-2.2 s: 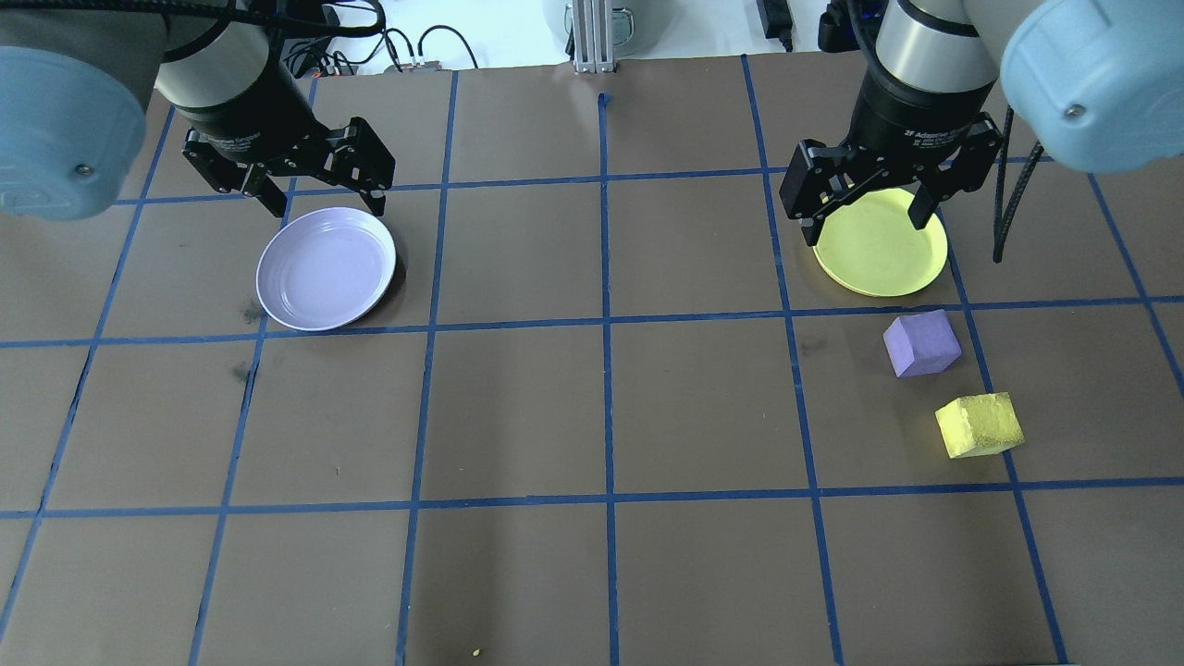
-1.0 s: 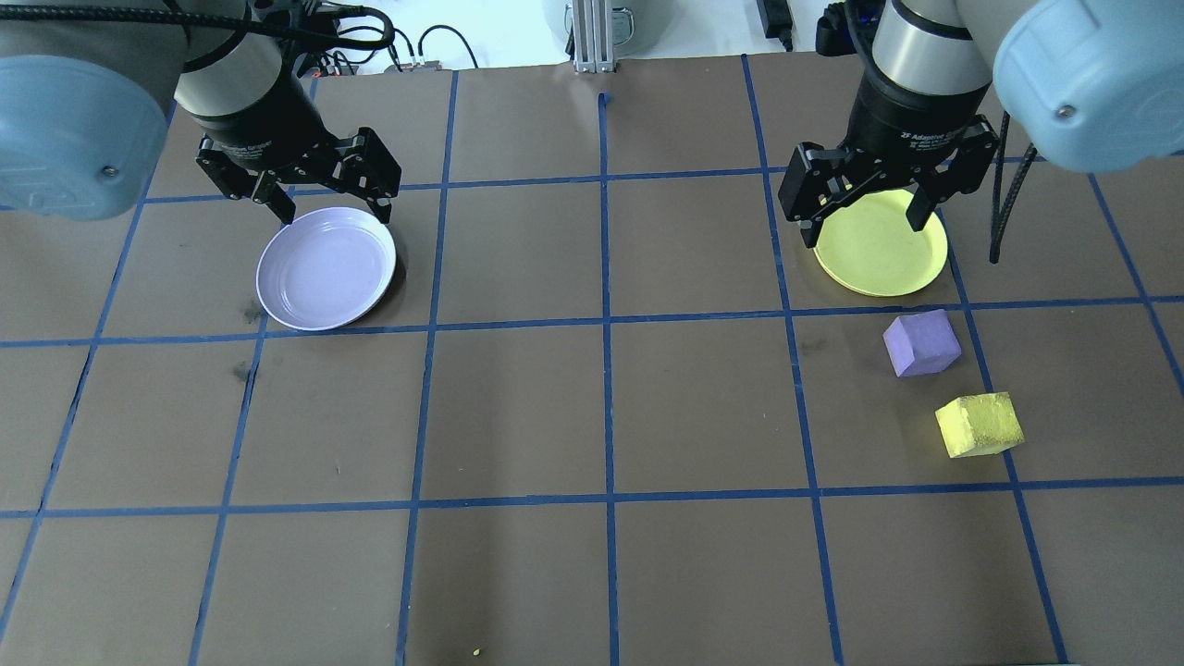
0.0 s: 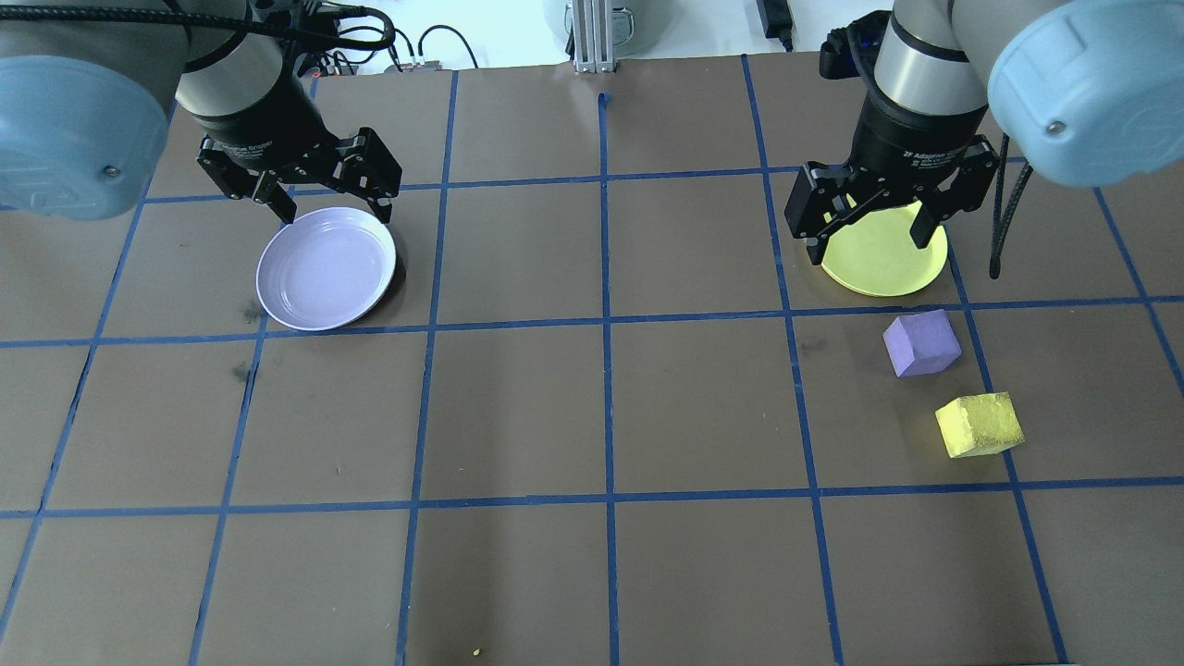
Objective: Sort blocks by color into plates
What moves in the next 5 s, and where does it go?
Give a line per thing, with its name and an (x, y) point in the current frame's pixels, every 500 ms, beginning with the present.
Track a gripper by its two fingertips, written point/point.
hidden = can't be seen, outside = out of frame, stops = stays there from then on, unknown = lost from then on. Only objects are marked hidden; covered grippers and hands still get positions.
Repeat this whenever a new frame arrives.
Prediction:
yellow block: (979, 426) (979, 426) (979, 426) (979, 426) (980, 426) (1001, 410) (1031, 357) (1002, 287) (932, 247) (904, 246) (890, 242)
right gripper: (816, 261)/(919, 246) (842, 283)/(941, 265) (914, 339)/(997, 317) (965, 401)/(1042, 380) (966, 431)/(1034, 409) (979, 427)/(1041, 401) (1006, 373)/(1076, 343) (974, 302)/(1044, 271) (906, 263)/(966, 232) (878, 261)/(935, 232) (866, 255)/(922, 231)

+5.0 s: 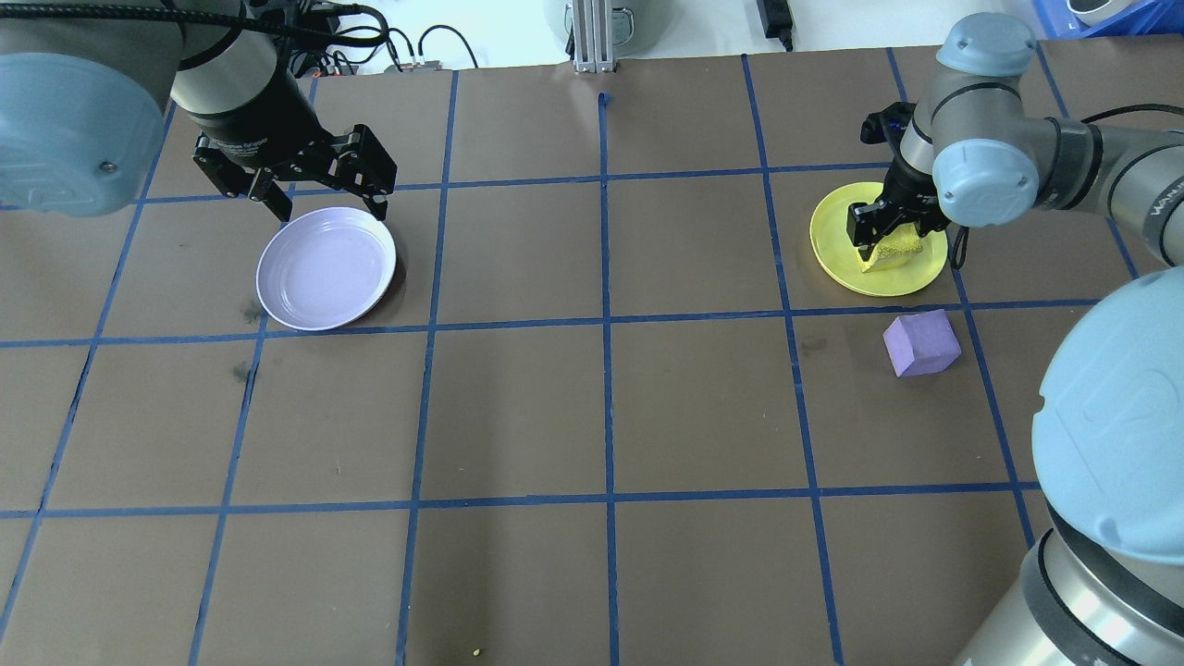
purple block: (921, 342) (921, 342) (921, 342) (922, 343) (909, 343) (863, 339) (704, 337) (580, 337) (523, 362) stops
right gripper: (866, 255)/(921, 231) (865, 255)/(933, 240) (889, 309)/(960, 295) (902, 354)/(966, 339) (891, 357)/(946, 338) (843, 350)/(902, 337) (678, 345)/(738, 338) (554, 344)/(608, 344) (497, 371)/(549, 373) (509, 355)/(585, 357) (570, 311)/(650, 315)

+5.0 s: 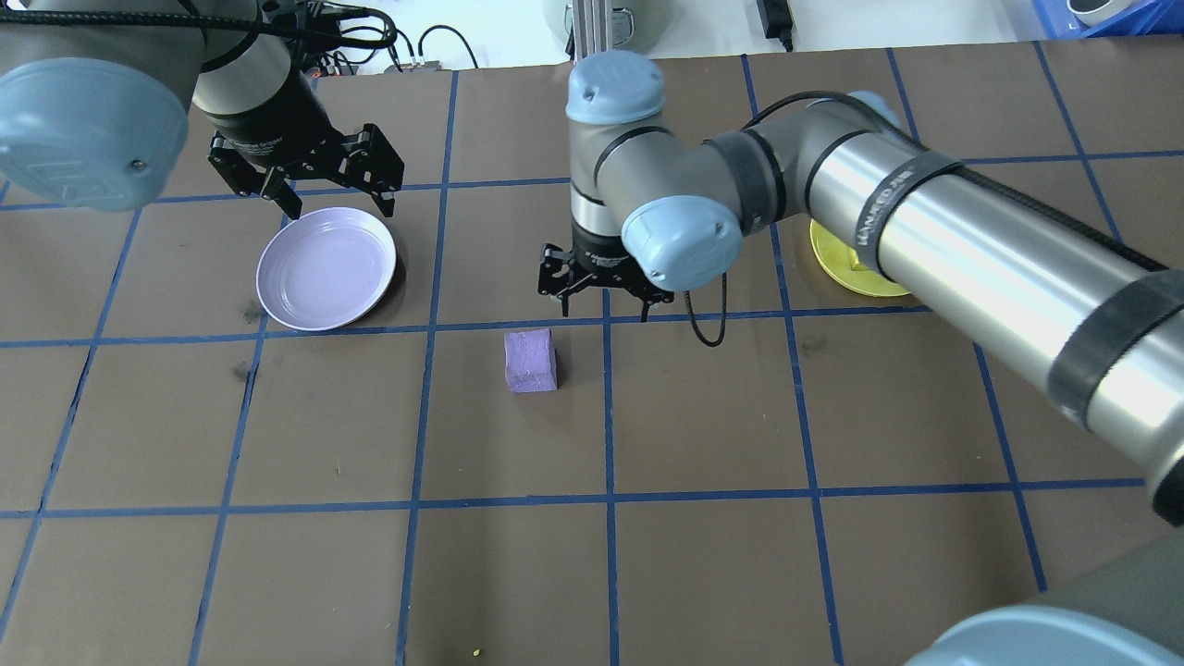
purple block: (531, 359) (531, 359) (531, 359) (531, 359) (531, 359) (531, 359) (529, 359) (463, 298) (378, 251) (327, 251) (339, 255)
left gripper: (296, 216)/(390, 215) (366, 242)/(453, 236) (428, 285)/(511, 283) (453, 324)/(532, 322) (487, 342)/(562, 340) (495, 361)/(561, 359) (503, 358)/(554, 356) (437, 291)/(487, 294) (348, 235)/(397, 247) (299, 236)/(342, 248) (294, 236)/(347, 244)
right gripper: (564, 314)/(644, 318) (738, 217)/(832, 229) (790, 176)/(899, 189) (797, 168)/(910, 182) (797, 168)/(910, 183) (797, 170)/(910, 185) (797, 170)/(910, 185) (797, 172)/(910, 185) (799, 176)/(912, 189) (796, 181)/(908, 195) (797, 185)/(909, 200)

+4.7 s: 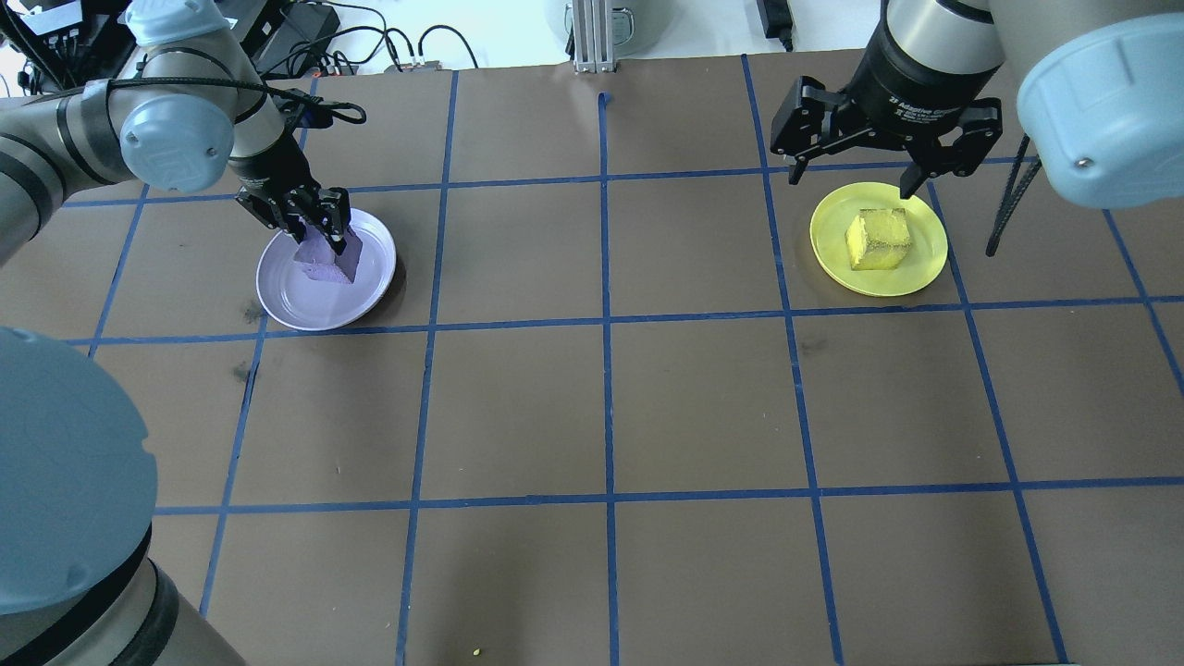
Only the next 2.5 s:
left gripper: (300, 239)/(342, 250) (288, 232)/(351, 238) (261, 200)/(337, 203) (254, 183)/(346, 184) (246, 169)/(349, 169) (240, 163)/(344, 163)
right gripper: (794, 181)/(905, 196) (799, 189)/(912, 204) (807, 200)/(920, 209) (809, 205)/(921, 202) stops

